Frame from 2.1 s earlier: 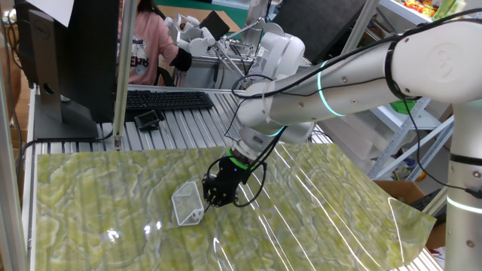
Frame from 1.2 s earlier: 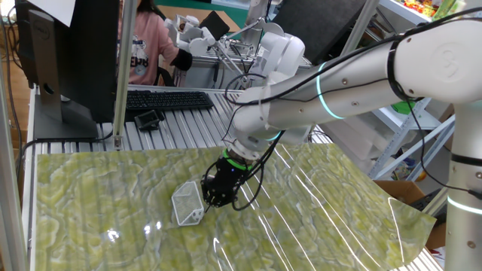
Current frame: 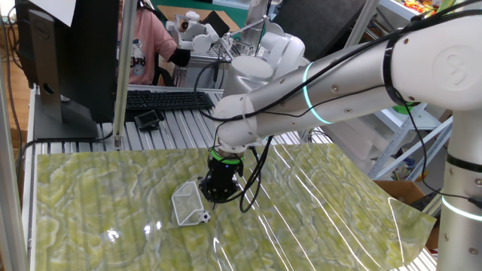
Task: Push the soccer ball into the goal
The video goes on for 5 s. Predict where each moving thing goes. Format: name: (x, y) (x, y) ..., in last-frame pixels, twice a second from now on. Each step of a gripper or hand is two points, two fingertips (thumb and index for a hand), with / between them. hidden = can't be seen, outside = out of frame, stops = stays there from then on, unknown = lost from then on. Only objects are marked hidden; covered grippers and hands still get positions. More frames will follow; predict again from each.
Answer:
human hand: outside outside outside outside outside outside outside outside outside (165, 59)/(172, 66) (185, 87)/(190, 95)
gripper: (213, 209)/(213, 209) (219, 211)/(219, 211) (224, 210)/(224, 210) (236, 204)/(236, 204) (241, 204)/(241, 204) stops

